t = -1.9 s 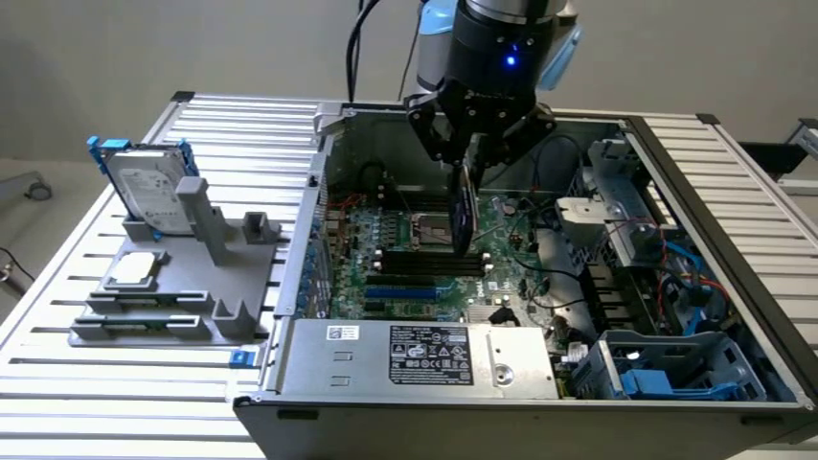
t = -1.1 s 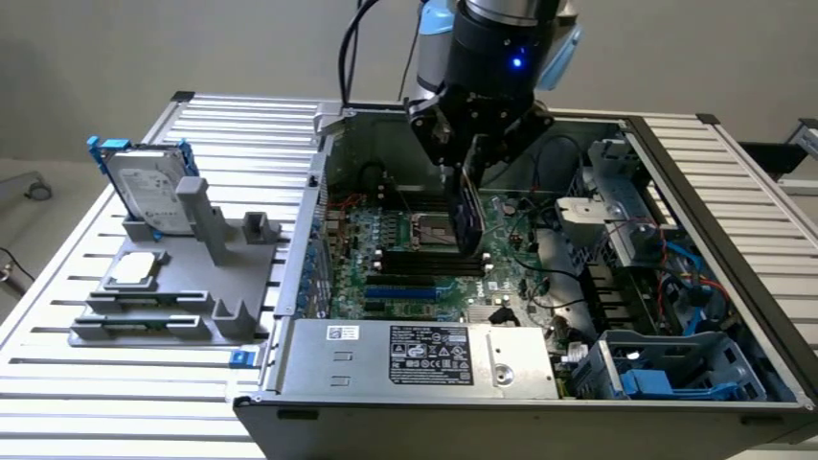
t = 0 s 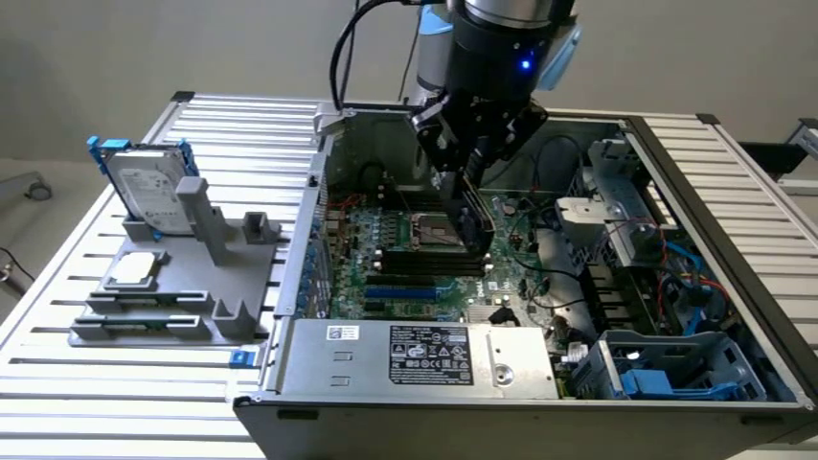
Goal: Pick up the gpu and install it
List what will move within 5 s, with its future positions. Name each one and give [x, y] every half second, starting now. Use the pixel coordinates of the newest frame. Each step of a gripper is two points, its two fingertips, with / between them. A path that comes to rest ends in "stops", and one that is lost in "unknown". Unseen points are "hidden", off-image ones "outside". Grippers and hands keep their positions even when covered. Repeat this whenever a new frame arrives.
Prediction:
gripper: [465, 188]/[451, 191] [465, 189]/[451, 193] [464, 190]/[451, 195] [463, 191]/[452, 197] [463, 192]/[452, 199] [462, 193]/[453, 200] [462, 194]/[453, 202] [461, 196]/[454, 204] [462, 199]/[456, 208] [463, 202]/[458, 211] [463, 204]/[459, 214]

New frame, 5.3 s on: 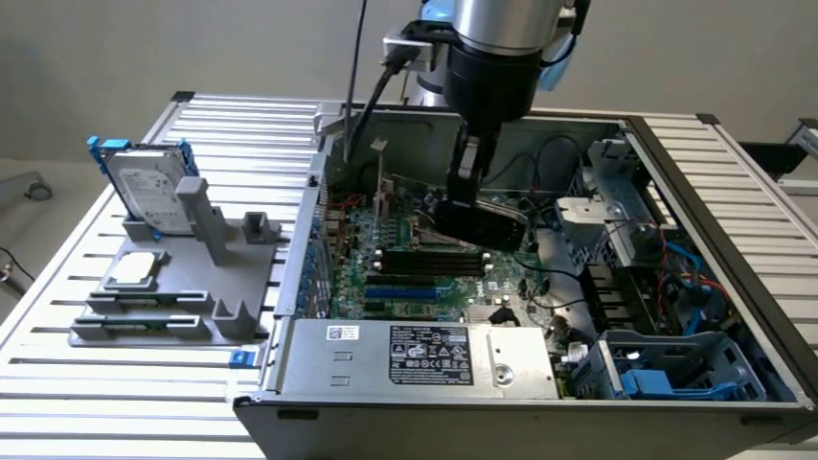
graphics card with black cooler: [450, 212] [450, 214] [451, 216] [448, 216] [444, 217] [436, 218] [428, 220] [421, 221] [420, 222] [419, 224] [418, 229]
gripper: [463, 204]/[460, 215] [462, 206]/[461, 216] [462, 207]/[462, 218] [460, 208]/[461, 219] [452, 208]/[453, 219] [444, 208]/[445, 219] [438, 209]/[439, 220] [430, 211]/[431, 222] [429, 211]/[431, 222] [429, 213]/[430, 224] [428, 220]/[429, 230]

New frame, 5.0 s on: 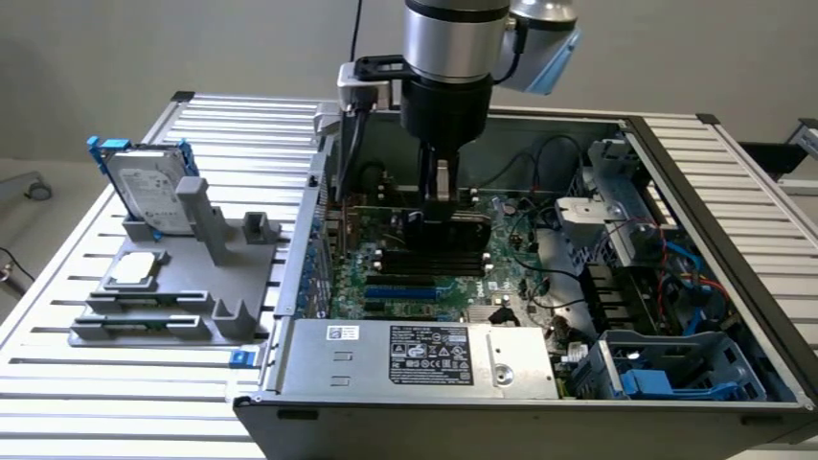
graphics card with black cooler: [418, 229] [417, 235] [416, 238] [414, 241] [413, 248] [410, 254] [408, 257] [407, 259] [406, 261] stops
gripper: [428, 220]/[429, 230] [427, 226]/[429, 237] [427, 229]/[428, 239] [425, 232]/[426, 243] [423, 238]/[424, 249] [420, 244]/[421, 255] [417, 247]/[418, 258] [417, 248]/[418, 258] [416, 250]/[417, 261] stops

